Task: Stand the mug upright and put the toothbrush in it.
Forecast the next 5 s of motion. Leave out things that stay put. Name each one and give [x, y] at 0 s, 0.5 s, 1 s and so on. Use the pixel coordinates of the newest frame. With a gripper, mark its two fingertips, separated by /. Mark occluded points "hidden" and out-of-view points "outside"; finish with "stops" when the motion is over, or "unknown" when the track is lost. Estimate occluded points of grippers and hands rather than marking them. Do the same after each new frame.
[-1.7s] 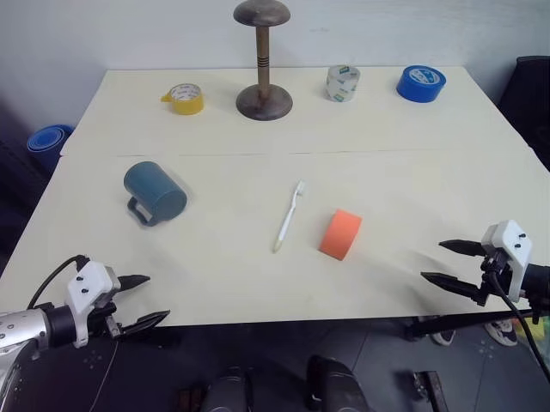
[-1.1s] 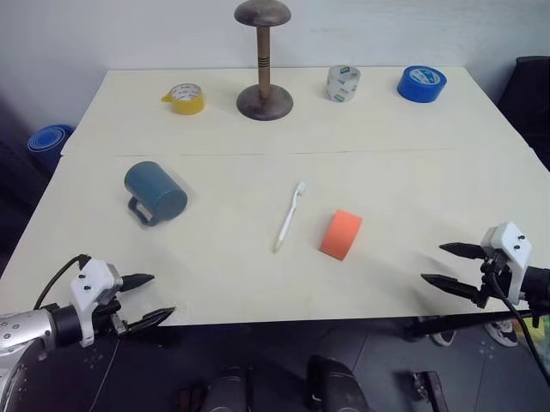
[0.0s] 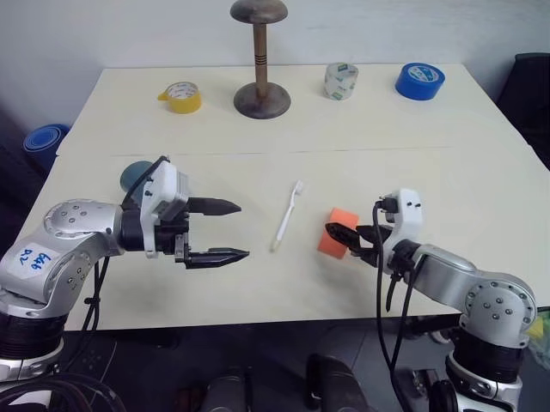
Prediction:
orange tape roll: [339, 233] [346, 231] [405, 230] [484, 231] [484, 233] [492, 239] stops
teal mug: [150, 192] [152, 192] [152, 192] [149, 193] [151, 192] [159, 188] [158, 188] [162, 185] [165, 183] [169, 184] [220, 173]
left gripper: [242, 209]/[250, 253] [243, 207]/[252, 253] [252, 208]/[260, 254] [255, 210]/[263, 255] [209, 201]/[227, 230] [139, 185]/[166, 188] [125, 203]/[130, 208] [138, 193]/[145, 203] [148, 190]/[156, 201] [153, 191]/[160, 200] [195, 170]/[201, 176]
right gripper: [351, 229]/[325, 226] [348, 231]/[335, 228] [399, 231]/[394, 229] [490, 219]/[484, 216] [455, 194]/[448, 206] [350, 177]/[343, 220] [350, 183]/[345, 225] [343, 188]/[340, 233] [337, 191]/[334, 237] [337, 188]/[332, 234] [359, 181]/[346, 217]

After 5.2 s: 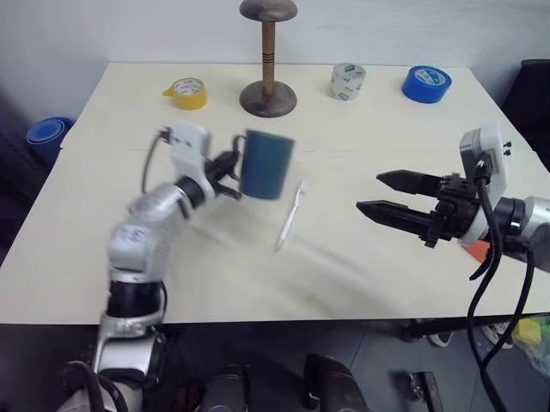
orange tape roll: [490, 239] [495, 241] [493, 240] [490, 238] [486, 235] [479, 230] [475, 228] [475, 228] [475, 228] [479, 230] [472, 226]
teal mug: [264, 164] [248, 173] [256, 183] [264, 193] [262, 198] [255, 199] [252, 199] [252, 199] [252, 199] [255, 198] [249, 199]
white toothbrush: [291, 215] [296, 215] [293, 215] [291, 215] [287, 215] [281, 215] [278, 215] [289, 220] [299, 226] [314, 225] [288, 131]
left gripper: [234, 152]/[239, 154] [216, 159]/[221, 161] [201, 171]/[219, 181] [187, 184]/[217, 201] [196, 189]/[215, 226] [207, 188]/[216, 234] [209, 184]/[217, 231] [214, 184]/[222, 232] [222, 188]/[228, 237] [223, 185]/[229, 235] [210, 165]/[222, 213]
right gripper: [376, 177]/[356, 204] [381, 185]/[358, 210] [372, 193]/[349, 215] [364, 200]/[340, 220] [336, 201]/[314, 212] [309, 196]/[290, 201] [290, 198]/[274, 205] [282, 204]/[274, 208] [289, 214]/[285, 217] [305, 213]/[300, 216] [283, 113]/[274, 118]

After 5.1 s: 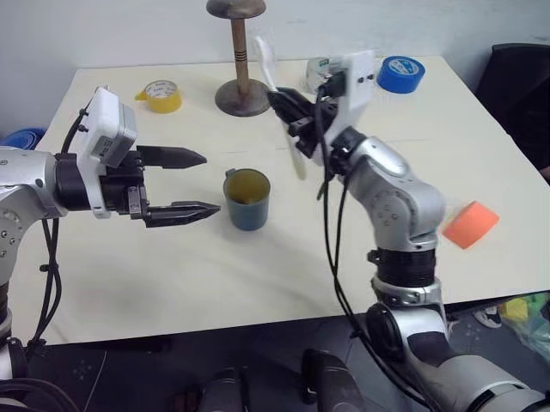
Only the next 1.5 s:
white toothbrush: [281, 108] [225, 136] [248, 157] [266, 179]
left gripper: [207, 161]/[221, 208] [183, 154]/[203, 199] [185, 157]/[203, 199] [181, 159]/[199, 199]
right gripper: [277, 88]/[267, 94] [219, 117]/[211, 123] [269, 114]/[252, 130] [330, 142]/[315, 170]

